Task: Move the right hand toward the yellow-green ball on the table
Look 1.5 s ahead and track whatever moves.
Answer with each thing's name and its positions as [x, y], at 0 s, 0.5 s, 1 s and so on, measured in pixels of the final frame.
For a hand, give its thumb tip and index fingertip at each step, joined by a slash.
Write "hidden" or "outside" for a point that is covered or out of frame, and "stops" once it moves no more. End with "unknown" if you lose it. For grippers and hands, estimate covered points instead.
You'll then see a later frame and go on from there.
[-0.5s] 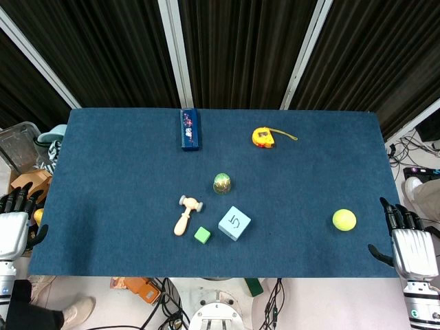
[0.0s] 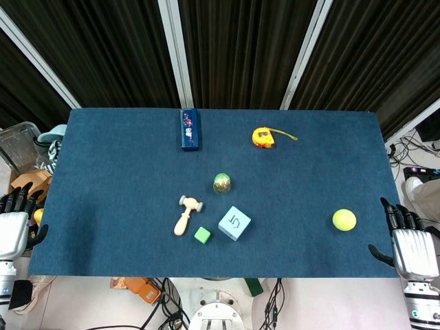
right hand: [369, 245]/[382, 198] [365, 249]/[372, 201] [374, 247]/[380, 201] [353, 236]/[353, 197]

